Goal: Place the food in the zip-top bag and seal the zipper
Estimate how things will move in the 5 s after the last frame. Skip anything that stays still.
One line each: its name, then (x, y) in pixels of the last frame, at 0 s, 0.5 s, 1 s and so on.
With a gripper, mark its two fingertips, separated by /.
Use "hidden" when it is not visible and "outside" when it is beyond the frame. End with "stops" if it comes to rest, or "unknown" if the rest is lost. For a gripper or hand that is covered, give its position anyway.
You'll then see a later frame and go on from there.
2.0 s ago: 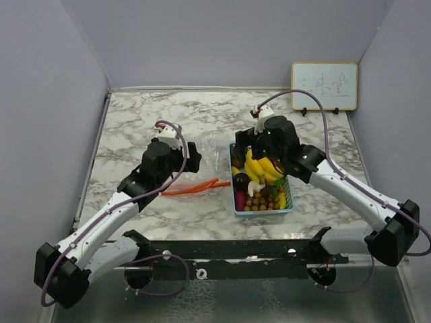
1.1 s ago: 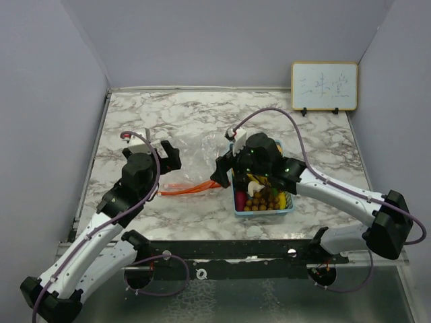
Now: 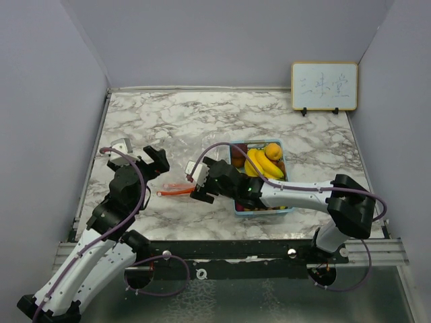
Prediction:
clear zip-top bag with orange zipper: (200, 162) (195, 161) (191, 145) (186, 133) (186, 141) (191, 136) (190, 139) (187, 140) (187, 148) (190, 153) (196, 158)
robot's left gripper: (139, 158)/(163, 150) (139, 159)/(162, 151) (137, 156)/(158, 149) (151, 157)/(168, 151) (170, 149)/(181, 144) (179, 156)/(189, 151) (187, 148)/(187, 148) (183, 137)/(183, 137) (191, 153)/(191, 153) (185, 161)/(185, 161) (184, 166)/(184, 166)
robot's right gripper: (198, 190)/(206, 168) (197, 184)/(201, 170) (197, 158)/(198, 157) (194, 146)/(196, 145) (198, 156)/(199, 155) (201, 152)/(202, 151) (201, 156)/(202, 156) (194, 144)/(201, 141) (189, 139)/(193, 137) (207, 141)/(218, 139) (202, 154)/(219, 140)

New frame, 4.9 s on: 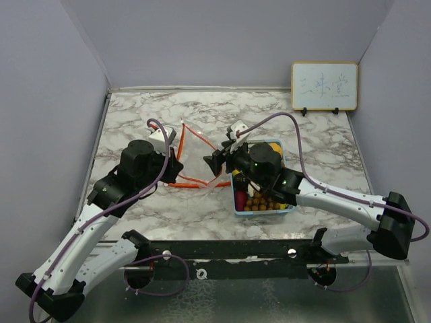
bunch of brown longans: (263, 200) (263, 200) (263, 200) (263, 200) (263, 200) (263, 200) (265, 199) (258, 182) (234, 171) (208, 165) (203, 166)
white garlic bulb: (255, 188) (255, 188) (255, 188) (255, 188) (255, 188) (255, 188) (256, 187) (246, 176) hidden (242, 170) (242, 170)
purple sweet potato: (240, 199) (240, 199) (240, 199) (240, 199) (240, 199) (240, 199) (242, 199) (252, 203) (258, 205) stops
black round fruit: (241, 181) hidden (241, 181) (241, 181) (241, 181) (241, 181) (242, 181) (244, 188) stops
robot's left gripper: (182, 165)/(182, 165) (189, 166)/(189, 166) (169, 159)/(169, 159) (178, 160)/(178, 160) (181, 156)/(181, 156) (183, 159)/(183, 159) (184, 159)/(184, 159) stops
robot's right gripper: (205, 156)/(222, 143) (192, 150)/(204, 141) (219, 147)/(227, 144) (201, 163)/(217, 149) (232, 157)/(254, 151) (260, 180)/(281, 178) (269, 184)/(271, 183) (265, 157)/(267, 157) (242, 157)/(244, 156) (208, 151)/(209, 149) (206, 153)/(207, 152)

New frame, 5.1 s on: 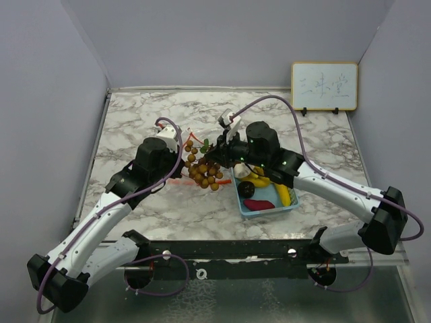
bunch of brown longans: (203, 166) (208, 176) (210, 171) (207, 162) (211, 177) (205, 173) (205, 160) (209, 168) (208, 168) (206, 163) (204, 159)
robot's left gripper: (184, 162)/(184, 162) (184, 164)/(184, 164) (185, 165)/(185, 165) (185, 166)/(185, 166) (185, 166)/(185, 166) (185, 166)/(185, 166) (190, 167)/(190, 167) (199, 164)/(199, 164) (197, 160)/(197, 160) (193, 151)/(193, 151) (192, 151)/(192, 151)
robot's right gripper: (205, 154)/(206, 153) (210, 165)/(211, 164) (214, 160)/(215, 159) (217, 148)/(218, 146) (217, 165)/(217, 163) (210, 163)/(211, 161) (211, 145)/(212, 144) (208, 149)/(215, 146) (220, 150)/(235, 142) (232, 162)/(241, 158) (219, 163)/(228, 159)

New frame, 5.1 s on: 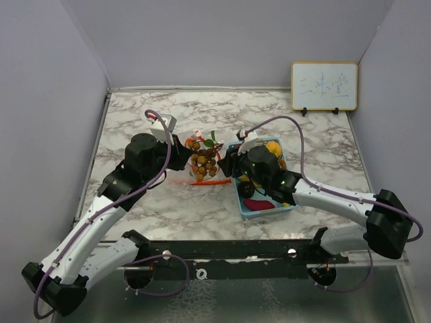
clear zip-top bag with orange zipper: (197, 159) (197, 159) (195, 151) (195, 152) (195, 156) (196, 158) (198, 160) stops
bunch of brown longans: (203, 158) (203, 158) (197, 143) (192, 154) (188, 169) (188, 173) stops
white garlic bulb: hidden hidden (242, 170) (242, 170) (242, 170) (242, 169) (242, 169) (241, 169) (243, 162) (245, 152) (242, 145)
robot's left gripper: (192, 150)/(192, 150) (191, 150)/(191, 150) (175, 154)/(175, 154) (180, 149)/(180, 149) (178, 158)/(178, 158) (176, 133)/(176, 133) (188, 160)/(188, 160) (186, 154)/(186, 154) stops
robot's right gripper: (218, 161)/(227, 157) (217, 158)/(218, 158) (212, 133)/(213, 132) (207, 144)/(207, 143) (213, 157)/(214, 157) (214, 133)/(216, 132) (227, 151)/(247, 144) (242, 168)/(256, 167) (242, 169)/(255, 169) (245, 173)/(246, 173) (248, 151)/(249, 150)

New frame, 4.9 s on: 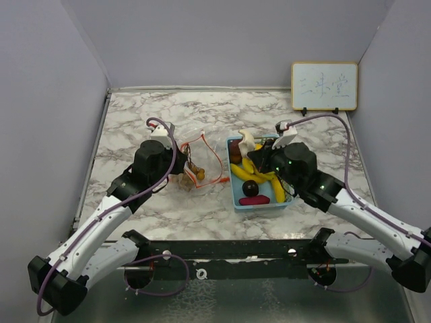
white garlic bulb: (246, 143) (212, 159) (210, 165) (210, 169) (209, 171) stops
robot's right gripper: (249, 153)/(250, 153) (219, 166)/(220, 165) (208, 163)/(218, 156) (227, 134)/(245, 132) (228, 144)/(245, 142) (235, 143)/(240, 142) (235, 134)/(244, 132) (227, 153)/(244, 145) (227, 164)/(238, 156) (233, 167)/(244, 158) (236, 168)/(245, 157)

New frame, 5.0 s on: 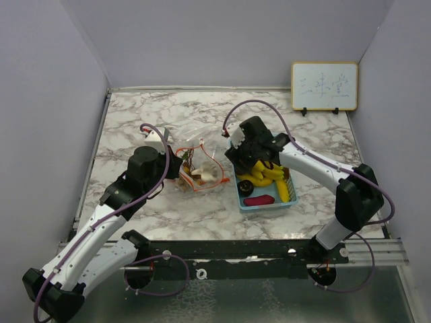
dark red round fruit: hidden hidden (240, 155) (202, 171) (203, 177) (202, 181) stops
brown mushroom: (285, 172) (285, 172) (285, 172) hidden hidden (285, 172) (284, 174) (283, 178) (280, 175) (275, 154) (239, 157)
robot's right gripper: (236, 169)/(245, 157) (237, 171)/(242, 163) (240, 157)/(244, 152) (203, 170)/(205, 163) (201, 163)/(213, 146) (272, 151)/(293, 152) (285, 162)/(299, 165) (281, 168)/(290, 170) (279, 175)/(286, 176) (284, 159)/(289, 160) (229, 166)/(232, 163)

